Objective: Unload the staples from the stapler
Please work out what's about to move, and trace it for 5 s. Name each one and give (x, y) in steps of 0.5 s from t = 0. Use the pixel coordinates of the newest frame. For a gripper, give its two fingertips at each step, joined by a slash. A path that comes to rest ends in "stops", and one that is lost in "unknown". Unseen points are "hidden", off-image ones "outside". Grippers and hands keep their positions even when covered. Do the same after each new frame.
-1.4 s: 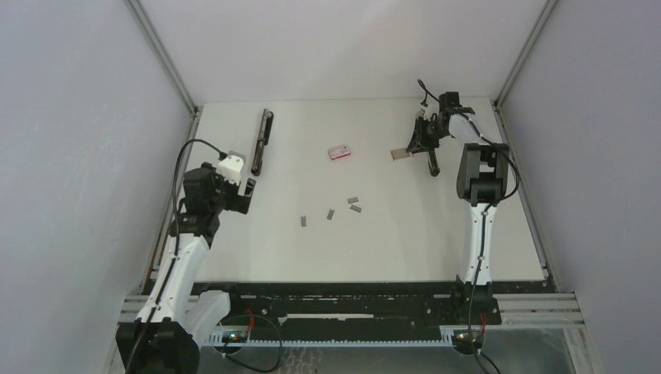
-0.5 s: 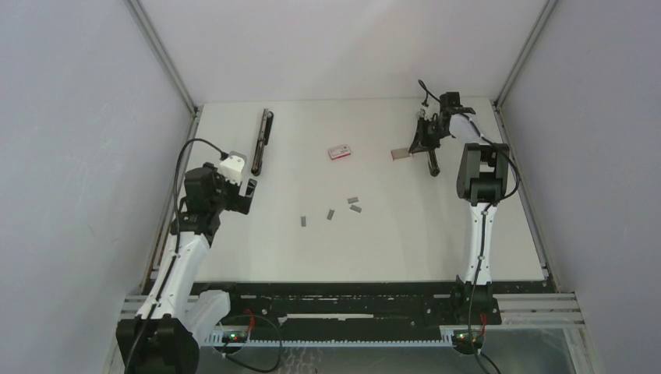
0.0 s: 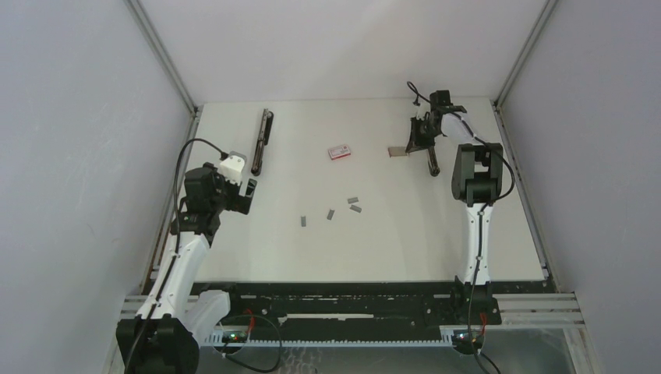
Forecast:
small cardboard staple tray: (399, 151) (398, 161) (397, 171) stops
robot's right gripper: (407, 151)/(407, 151) (406, 157)/(406, 157) (406, 173)/(407, 173) (404, 171)/(413, 170) (373, 150)/(395, 135) (351, 178)/(359, 159) (352, 193)/(356, 177) (354, 196)/(357, 183) (355, 197)/(357, 186) (352, 196)/(354, 189) (351, 194)/(353, 190)

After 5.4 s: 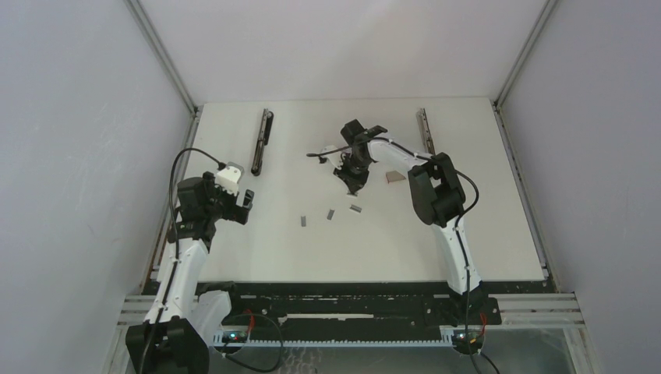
grey staple strip: (352, 193) (350, 192) (365, 173) (393, 161) (395, 168) (395, 171) stops
robot's right gripper: (352, 193)/(352, 191) (352, 191)/(352, 190) (368, 167)/(368, 167) (395, 163)/(395, 163) (396, 167)/(396, 167) (395, 170)/(396, 170) stops

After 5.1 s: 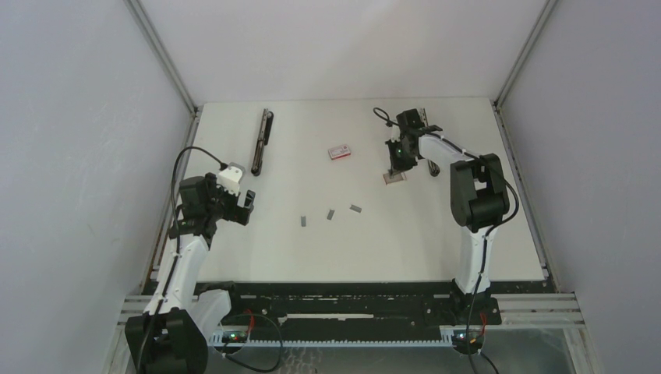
robot's right gripper: (392, 174)/(392, 174) (391, 178)/(392, 178) (390, 177)/(390, 177) (389, 178)/(390, 178) (389, 178)/(391, 177) (386, 173)/(394, 171) (369, 173)/(377, 168) (356, 195)/(362, 188) (355, 205)/(360, 197) (356, 208)/(360, 201) (356, 208)/(359, 203)

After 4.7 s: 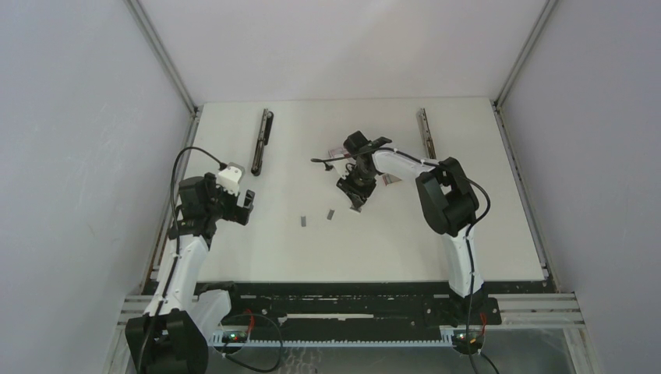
grey staple strip: (355, 209) (355, 209) (356, 206) (358, 204) (367, 194) (384, 176) (393, 167) (395, 172) stops
robot's right gripper: (356, 208)/(360, 202) (356, 208)/(358, 203) (356, 206)/(357, 204) (357, 204)/(357, 204) (368, 194)/(368, 194) (390, 168)/(390, 168) (395, 165)/(395, 165) (396, 171)/(396, 171) (396, 175)/(396, 174) stops

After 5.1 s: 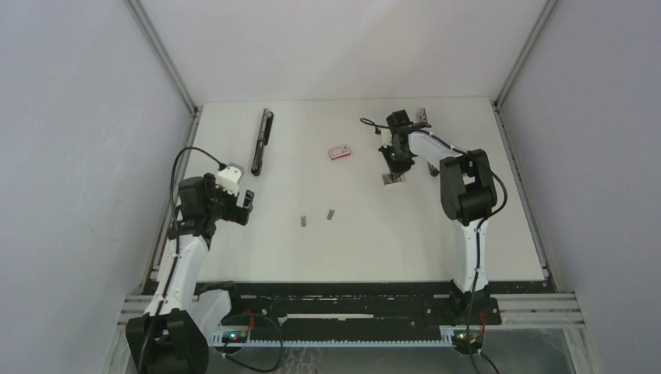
robot's right gripper: (393, 178)/(394, 177) (390, 179)/(398, 176) (389, 177)/(397, 174) (385, 171)/(401, 164) (377, 170)/(401, 157) (355, 186)/(373, 171) (341, 208)/(354, 194) (337, 213)/(350, 196) (336, 216)/(350, 196) (329, 204)/(344, 184) (333, 197)/(349, 179)

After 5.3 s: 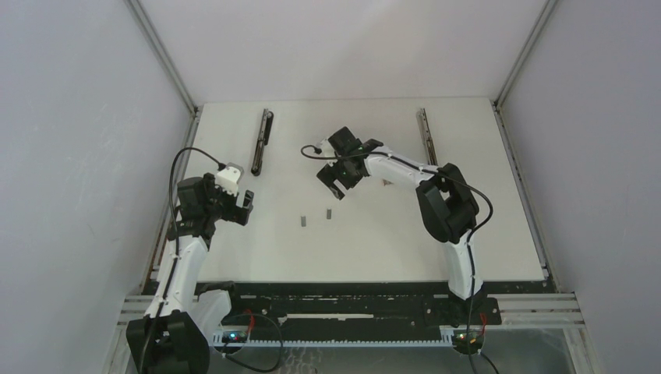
robot's right gripper: (336, 196)/(353, 179) (330, 214)/(344, 194) (333, 214)/(347, 195) (334, 212)/(348, 193) (335, 210)/(350, 192) (332, 210)/(347, 192) (324, 209)/(339, 191) (325, 202)/(342, 185) (323, 211)/(338, 194) stops

